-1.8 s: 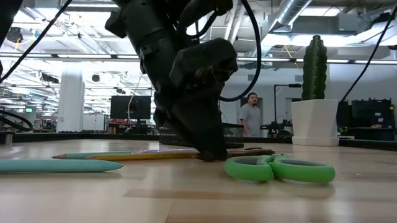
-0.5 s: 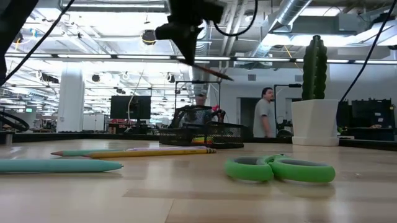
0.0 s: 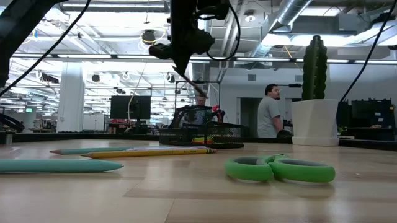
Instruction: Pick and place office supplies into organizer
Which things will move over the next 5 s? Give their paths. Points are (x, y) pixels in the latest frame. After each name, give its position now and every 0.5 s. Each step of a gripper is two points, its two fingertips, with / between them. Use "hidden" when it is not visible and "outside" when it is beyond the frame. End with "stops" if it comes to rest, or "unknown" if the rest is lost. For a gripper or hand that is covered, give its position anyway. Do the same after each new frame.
brown pencil: (190, 82) (193, 103) (194, 118) (193, 123) stops
robot's left gripper: (181, 73)/(181, 73) (181, 93)/(181, 93) (186, 101)/(182, 103) (173, 90)/(168, 93) (157, 25)/(158, 22) (126, 38)/(129, 30) (107, 108)/(109, 102) (98, 130)/(99, 126) (93, 160)/(96, 159) (83, 165)/(85, 167) (88, 164)/(89, 164)

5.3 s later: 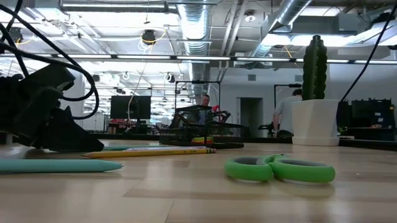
brown pencil: (193, 126) (193, 126) (193, 126) (193, 126) (193, 126) (193, 126) (199, 126) (203, 126) (200, 126) (196, 126) (196, 126)
mint green pencil: (113, 148) (132, 111) (151, 73) (167, 72) (180, 94) (187, 112) (197, 109) (201, 108) (200, 111) (197, 115) (195, 115)
black mesh organizer: (202, 130) (202, 130) (202, 130) (202, 130) (202, 130) (202, 130) (208, 130) (211, 130) (208, 130) (205, 130) (205, 130)
robot's left gripper: (91, 162)/(92, 162) (129, 106)/(129, 106) (139, 45)/(139, 45) (161, 75)/(161, 75) (176, 84)/(175, 85) (180, 97)/(179, 98) (185, 98)/(184, 99) (191, 91)/(190, 92) (191, 97)/(190, 98) (189, 101)/(187, 102) (194, 98)/(188, 102)

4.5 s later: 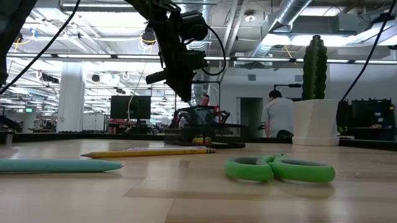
robot's left gripper: (189, 101)/(187, 102) (194, 98)/(188, 102) (194, 97)/(187, 101) (203, 61)/(202, 50) (202, 67)/(206, 61) (176, 26)/(178, 21) (159, 65)/(162, 57) (167, 97)/(169, 91) (176, 126)/(183, 122) (173, 150)/(180, 148) (175, 153)/(183, 151)

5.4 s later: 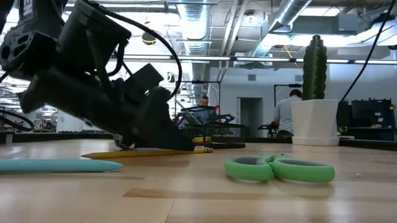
lavender pen: (166, 149) (167, 149) (174, 147) (160, 120) (166, 62) (177, 60) (187, 59) (186, 62) (177, 69) (183, 72) (190, 89)
yellow pencil: (148, 153) (150, 154) (152, 154) (127, 154) (114, 150) (107, 149) (100, 147) (98, 147) (99, 147) stops
robot's left gripper: (181, 162)/(189, 162) (181, 170)/(191, 171) (188, 172)/(190, 172) (189, 124)/(190, 123) (188, 70)/(188, 69) (207, 57)/(207, 57) (206, 48)/(206, 47) (212, 54)/(212, 53) (199, 70)/(199, 69) (191, 71)/(190, 72) (194, 91)/(193, 92)

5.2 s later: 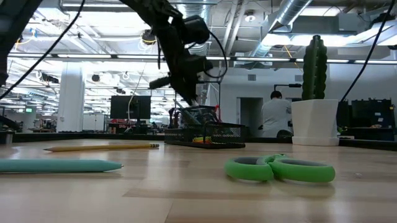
lavender pen: (192, 100) (193, 119) (192, 122) stops
yellow pencil: (102, 147) (102, 147) (102, 147) (102, 147) (102, 147) (102, 147) (102, 147) (99, 147) (92, 146) (97, 144) (98, 144)
robot's left gripper: (193, 104)/(192, 104) (203, 110)/(198, 112) (209, 82)/(205, 84) (151, 42)/(150, 39) (103, 24)/(103, 24) (96, 75)/(95, 71) (80, 119)/(82, 113) (87, 134)/(89, 132) (91, 152)/(94, 150) (106, 121)/(108, 120) (129, 124)/(128, 124)

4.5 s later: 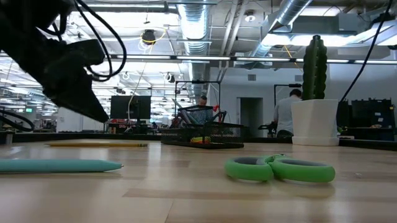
yellow pencil: (97, 144) (98, 144) (98, 144) (99, 144) (117, 129) (134, 115) (152, 101) (181, 125) (211, 149) stops
robot's left gripper: (106, 121)/(108, 120) (129, 124)/(128, 124) (146, 138)/(146, 138) (145, 153)/(145, 153) (139, 157)/(138, 157) (147, 147)/(147, 146) (187, 74)/(187, 74) (202, 44)/(202, 44) (195, 49)/(193, 45) (170, 116)/(161, 108) (168, 107)/(156, 97)

